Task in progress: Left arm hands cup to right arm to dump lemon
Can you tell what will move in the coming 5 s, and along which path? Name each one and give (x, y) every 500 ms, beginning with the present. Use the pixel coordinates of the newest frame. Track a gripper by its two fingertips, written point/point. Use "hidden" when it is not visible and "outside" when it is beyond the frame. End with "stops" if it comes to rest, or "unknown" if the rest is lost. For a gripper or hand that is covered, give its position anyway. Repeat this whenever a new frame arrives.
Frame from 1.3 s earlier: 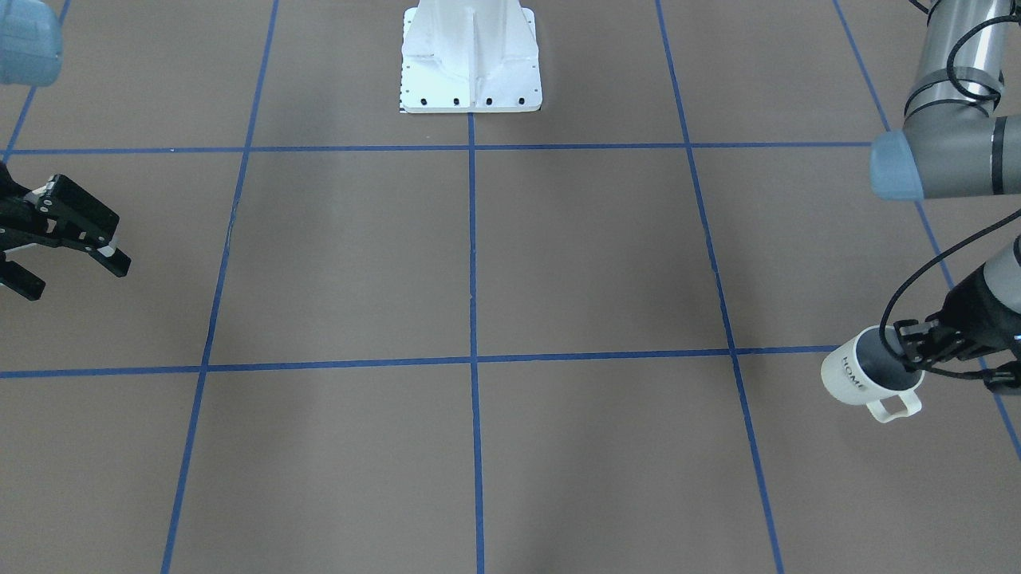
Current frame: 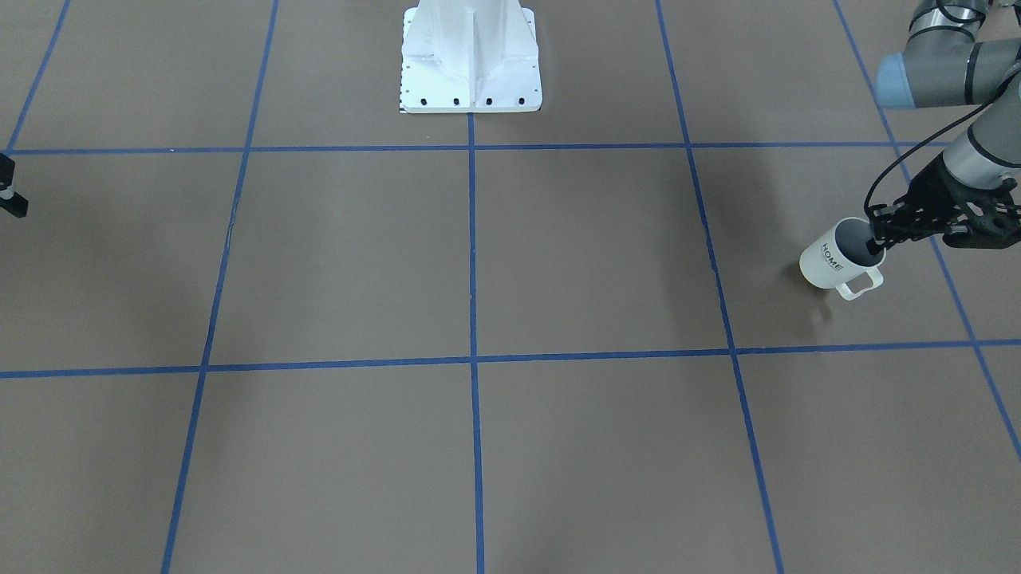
robot's left gripper: (872, 251)/(870, 251) (875, 231)/(859, 230) (903, 231)/(850, 225) (996, 248)/(931, 235) outside outside outside outside outside stops
robot's right gripper: (14, 215)/outside outside outside outside outside outside outside outside outside outside outside

